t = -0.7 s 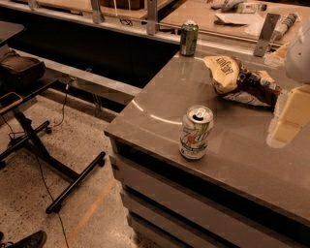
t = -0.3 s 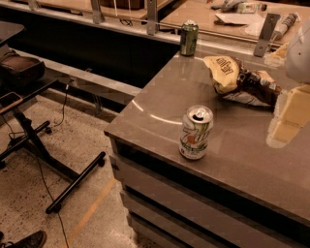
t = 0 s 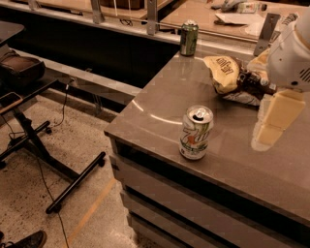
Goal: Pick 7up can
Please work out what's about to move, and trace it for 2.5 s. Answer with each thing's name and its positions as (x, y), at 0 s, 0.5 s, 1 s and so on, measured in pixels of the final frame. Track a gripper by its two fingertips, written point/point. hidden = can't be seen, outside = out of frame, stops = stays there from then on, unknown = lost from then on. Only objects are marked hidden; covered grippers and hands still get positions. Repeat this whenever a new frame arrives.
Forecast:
robot gripper: (259, 148)/(249, 67) (221, 161)/(209, 87) (207, 162)/(196, 97) (202, 154)/(194, 107) (198, 147)/(193, 114) (197, 144)/(192, 115)

